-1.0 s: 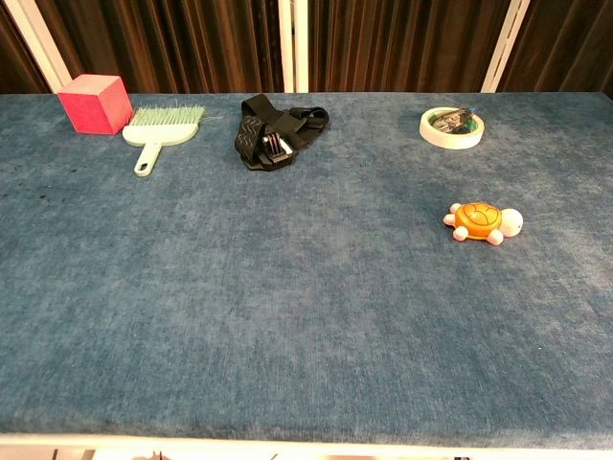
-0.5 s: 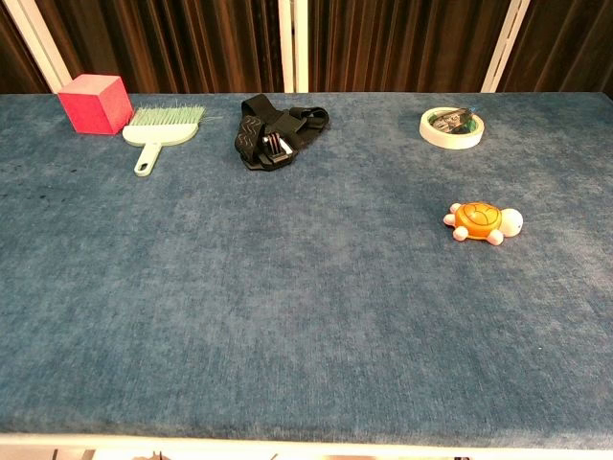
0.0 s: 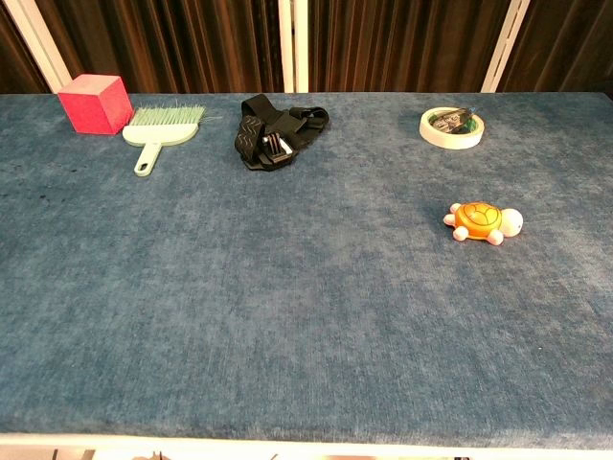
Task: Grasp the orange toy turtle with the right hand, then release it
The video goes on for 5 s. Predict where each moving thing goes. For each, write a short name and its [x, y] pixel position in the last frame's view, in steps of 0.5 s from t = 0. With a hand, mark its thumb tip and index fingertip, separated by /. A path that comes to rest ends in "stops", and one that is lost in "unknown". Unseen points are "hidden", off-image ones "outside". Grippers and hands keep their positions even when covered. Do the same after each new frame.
right robot hand: outside [528, 229]/[474, 126] [491, 232]/[454, 166] [486, 233]/[466, 202] [481, 236]/[466, 206] [491, 241]/[464, 165] [493, 242]/[470, 176] [481, 235]/[471, 204] [480, 232]/[473, 205] [483, 238]/[475, 210] [478, 245]/[468, 211]

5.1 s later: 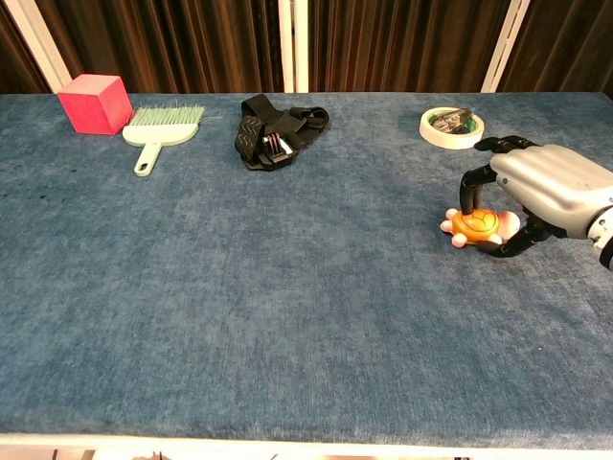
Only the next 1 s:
orange toy turtle: [480, 226] [484, 225] [495, 228]
right robot hand: [477, 246]/[466, 212] [473, 240]/[474, 214] [526, 232]/[494, 106]

